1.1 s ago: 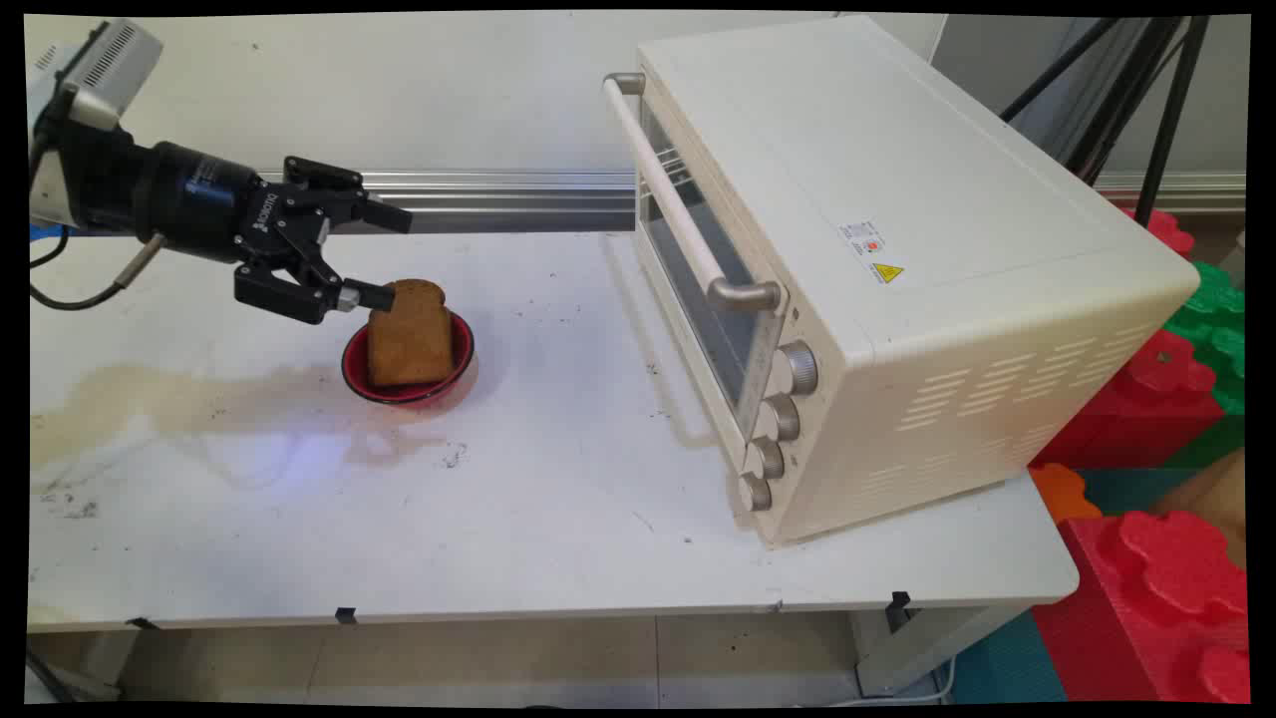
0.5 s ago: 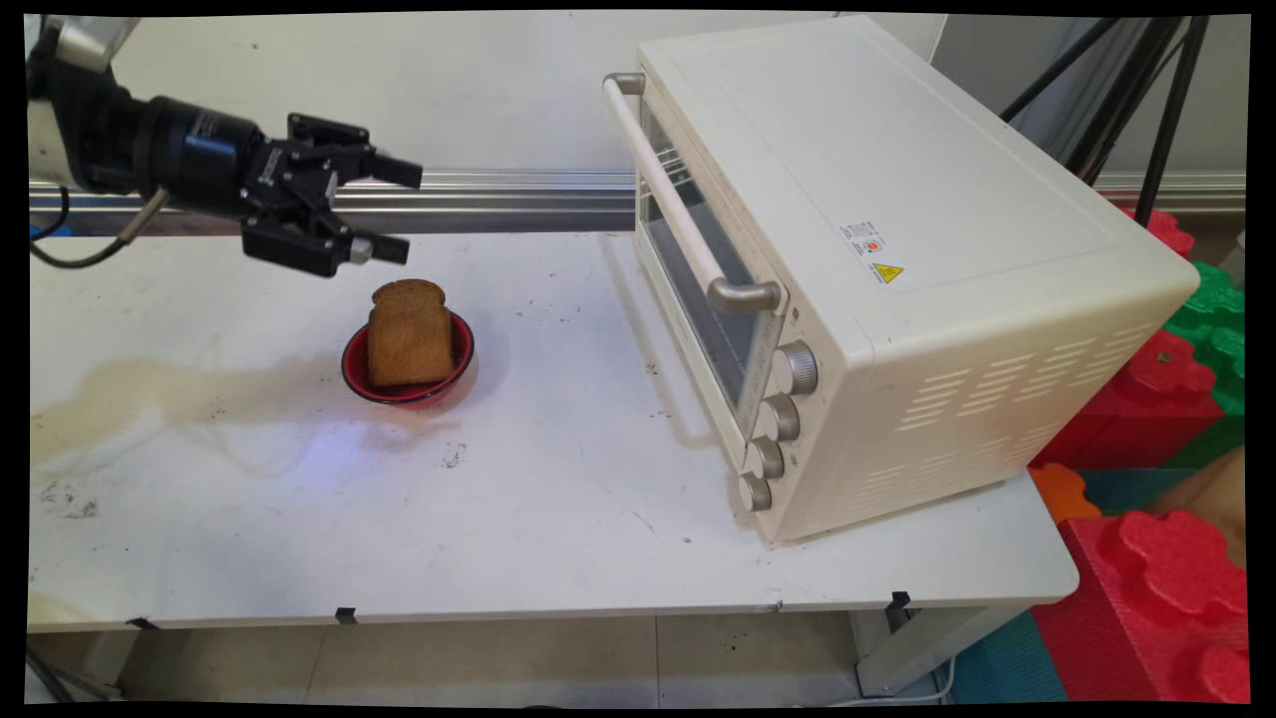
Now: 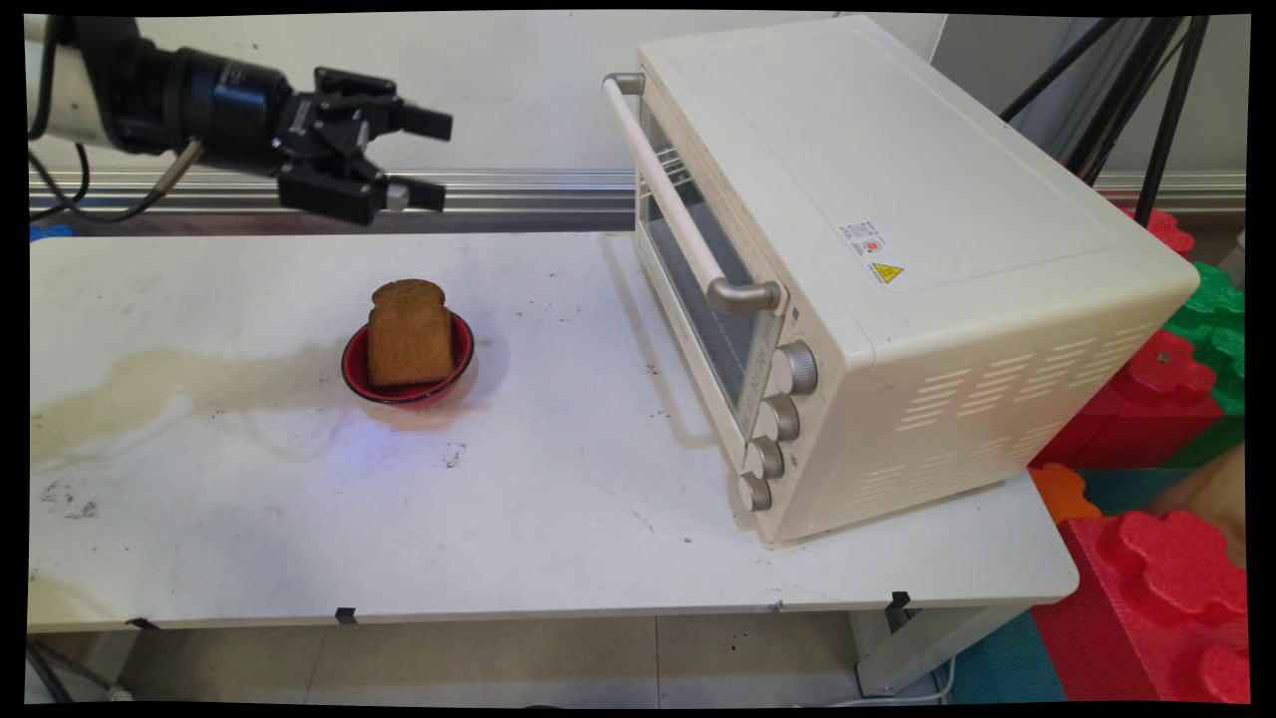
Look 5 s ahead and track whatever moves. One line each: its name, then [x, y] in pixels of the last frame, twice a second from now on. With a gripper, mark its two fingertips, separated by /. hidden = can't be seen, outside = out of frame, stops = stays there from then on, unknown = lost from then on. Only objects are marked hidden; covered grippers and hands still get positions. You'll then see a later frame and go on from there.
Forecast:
glass oven door with handle: [696, 257] [696, 257] [696, 257] [696, 257] [696, 257] [696, 257] [691, 259] [687, 262] [682, 264] [669, 268] [649, 278]
black robot gripper: [451, 126]/[445, 197] [509, 90]/[512, 156] [570, 95]/[581, 161] [629, 103]/[647, 167] [650, 117]/[663, 160] [670, 131]/[678, 155] [671, 149]/[673, 168] [671, 166]/[669, 182] [669, 184]/[663, 196] [650, 198]/[644, 212] [619, 225]/[613, 238]

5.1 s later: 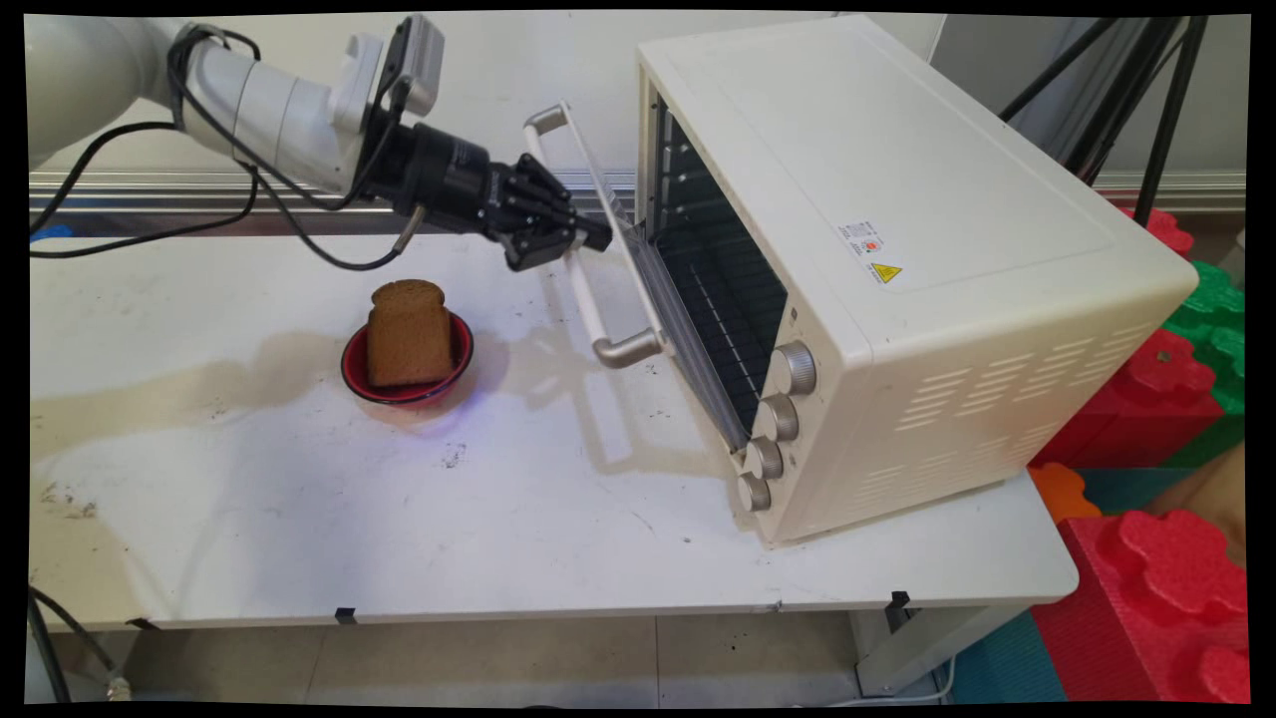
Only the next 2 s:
glass oven door with handle: [644, 281] [625, 295] [608, 308] [597, 321] [588, 335]
black robot gripper: [610, 233]/[604, 245] [574, 268]/[570, 280] [542, 293]/[538, 306] [520, 315]/[516, 329] [503, 339]/[499, 353]

